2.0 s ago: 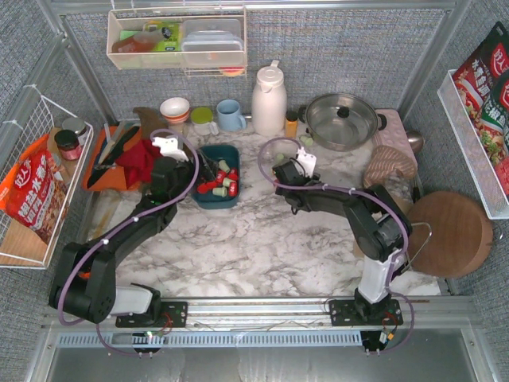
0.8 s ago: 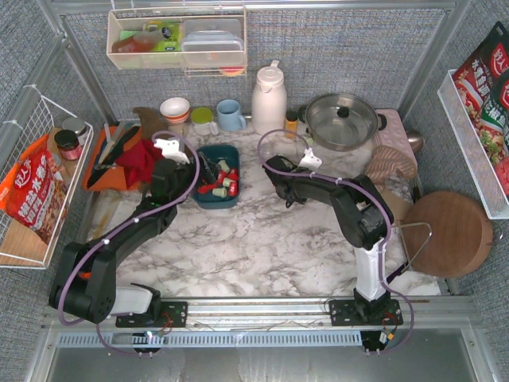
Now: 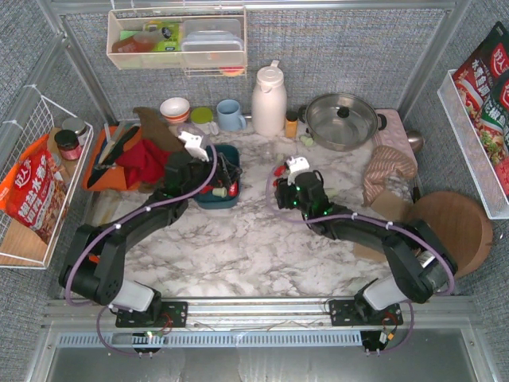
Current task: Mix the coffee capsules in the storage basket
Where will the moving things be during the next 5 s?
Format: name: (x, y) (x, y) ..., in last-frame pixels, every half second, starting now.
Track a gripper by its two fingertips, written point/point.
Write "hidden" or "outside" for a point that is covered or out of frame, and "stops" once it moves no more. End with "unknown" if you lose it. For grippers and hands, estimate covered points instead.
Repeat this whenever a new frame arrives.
red coffee capsule: hidden (268, 189) (269, 191) (270, 190) (270, 188) (257, 177) hidden hidden hidden hidden hidden
robot's left gripper: (222, 167)/(242, 169) (243, 176)/(260, 184) (258, 185)/(267, 195) (265, 189)/(270, 197) (267, 192)/(269, 195) (254, 179)/(257, 181) (207, 172)/(223, 169) (195, 171)/(218, 167) (197, 173)/(219, 170) (197, 173)/(220, 171) (208, 172)/(230, 172)
robot's right gripper: (276, 192)/(288, 188) (259, 193)/(267, 180) (258, 198)/(263, 183) (257, 199)/(262, 185) (258, 196)/(262, 182) (259, 198)/(272, 171) (274, 170)/(299, 164) (270, 171)/(294, 177) (273, 179)/(292, 186) (275, 181)/(285, 184) (270, 177)/(283, 177)

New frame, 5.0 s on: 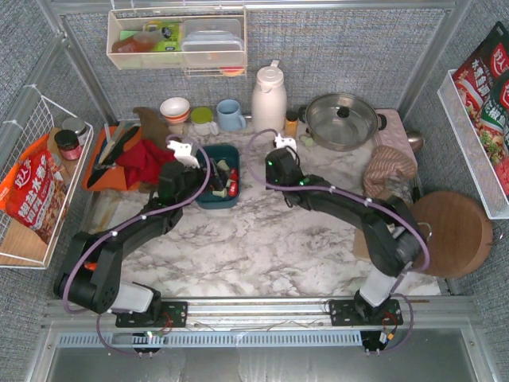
red coffee capsule: hidden (259, 194) (259, 188) (259, 186) (251, 185) (237, 184) (224, 183) hidden hidden hidden hidden
pale green coffee capsule: hidden (329, 193) (329, 193) (329, 193) (329, 193) (329, 193) (329, 193) (329, 194) (330, 194) hidden (289, 191)
robot's left gripper: (209, 172)/(230, 172) (233, 176)/(250, 182) (252, 184)/(262, 194) (259, 188)/(262, 192) (238, 169)/(243, 170) (215, 176)/(229, 174) (205, 172)/(227, 170) (207, 168)/(228, 167) (209, 170)/(230, 169) (213, 169)/(234, 169) (242, 175)/(260, 182)
robot's right gripper: (270, 177)/(282, 176) (252, 197)/(258, 185) (250, 196)/(255, 183) (251, 194)/(257, 180) (266, 183)/(287, 163) (321, 186)/(345, 190) (318, 184)/(338, 190) (318, 191)/(339, 190) (320, 195)/(336, 191) (318, 192)/(329, 189) (286, 199)/(293, 187)

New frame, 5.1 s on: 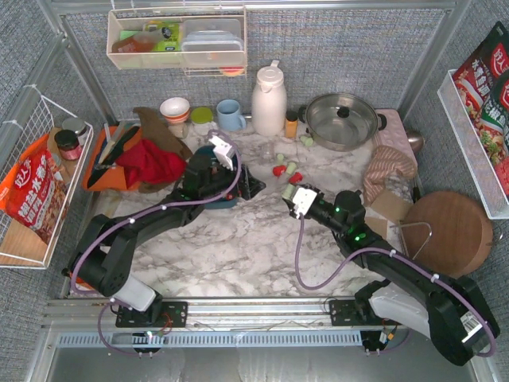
pale green coffee capsule: (289, 191) (283, 193) (283, 192) (272, 183) (258, 172) hidden (202, 198) (205, 198) (208, 199) (209, 199) hidden
robot's left gripper: (248, 176)/(265, 184) (268, 178)/(282, 190) (277, 182)/(287, 193) (282, 187)/(286, 191) (246, 167)/(252, 169) (213, 176)/(222, 175) (199, 178)/(222, 176) (200, 172)/(224, 171) (202, 173)/(225, 171) (215, 169)/(238, 171) (246, 175)/(264, 185)
robot's right gripper: (283, 196)/(290, 184) (277, 197)/(283, 185) (276, 198)/(281, 185) (277, 198)/(282, 185) (282, 191)/(295, 174) (298, 193)/(317, 191) (297, 190)/(316, 189) (299, 191)/(312, 191) (300, 195)/(313, 194) (292, 190)/(303, 186) (273, 191)/(280, 179)

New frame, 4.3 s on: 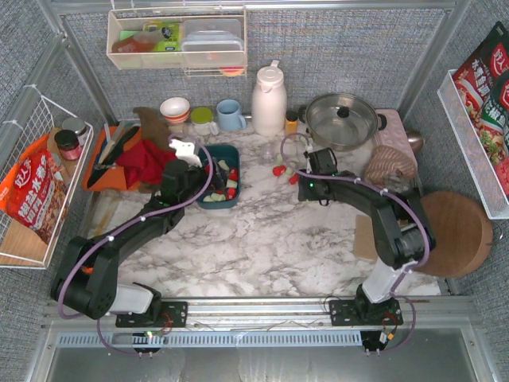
pale green coffee capsule: hidden hidden hidden (275, 196) (277, 192) (275, 184) (259, 173) (242, 167) (230, 163) stops
robot's left gripper: (206, 172)/(229, 172) (237, 171)/(258, 178) (257, 175)/(271, 187) (270, 179)/(280, 190) (277, 184)/(283, 191) (279, 184)/(283, 188) (230, 163)/(237, 164) (214, 156)/(234, 153) (201, 165)/(222, 162) (203, 165)/(225, 163) (206, 167)/(228, 165)
robot's right gripper: (299, 197)/(311, 196) (275, 195)/(283, 184) (270, 194)/(275, 181) (267, 198)/(272, 184) (269, 195)/(274, 182) (268, 198)/(281, 171) (281, 178)/(304, 158) (289, 179)/(313, 174) (289, 188)/(306, 174) (291, 186)/(301, 178) (292, 184)/(301, 177)

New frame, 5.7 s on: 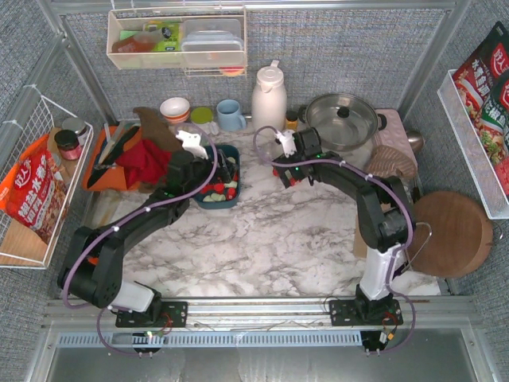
red coffee capsule: (296, 181) (296, 181) hidden (278, 176) (276, 175) (276, 173) hidden hidden hidden (224, 177) (224, 177)
robot's left gripper: (215, 165)/(237, 165) (215, 165)/(237, 165) (216, 165)/(238, 165) (239, 165)/(260, 172) (258, 169)/(273, 179) (272, 175)/(279, 181) (268, 170)/(273, 173) (221, 165)/(227, 164) (203, 172)/(225, 169) (199, 164)/(223, 162) (201, 165)/(224, 163)
robot's right gripper: (283, 180)/(303, 166) (286, 188)/(303, 175) (293, 183)/(301, 177) (277, 187)/(284, 176) (271, 181)/(278, 168) (270, 184)/(276, 171) (270, 186)/(285, 160) (281, 164)/(301, 147) (285, 186)/(293, 166) (288, 181)/(293, 163) (289, 175)/(292, 165)

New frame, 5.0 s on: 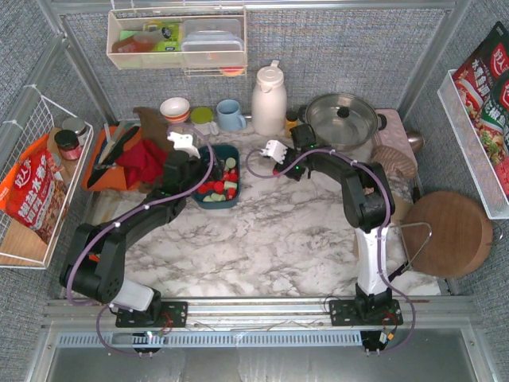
pale green coffee capsule: hidden hidden hidden (275, 169) (275, 169) (274, 170) (264, 166) hidden hidden (224, 163) (224, 163)
robot's left gripper: (201, 165)/(224, 163) (212, 162)/(235, 162) (247, 164)/(265, 169) (263, 168)/(275, 175) (273, 171)/(279, 176) (275, 171)/(278, 174) (264, 167)/(268, 169) (221, 159)/(230, 158) (201, 171)/(224, 169) (201, 166)/(224, 165) (206, 165)/(229, 164)
robot's right gripper: (289, 175)/(292, 164) (292, 181)/(297, 169) (275, 178)/(283, 165) (269, 176)/(278, 163) (269, 179)/(278, 165) (267, 179)/(277, 164) (265, 184)/(280, 160) (267, 173)/(284, 156) (273, 171)/(292, 164) (274, 172)/(288, 167) (278, 175)/(286, 172)

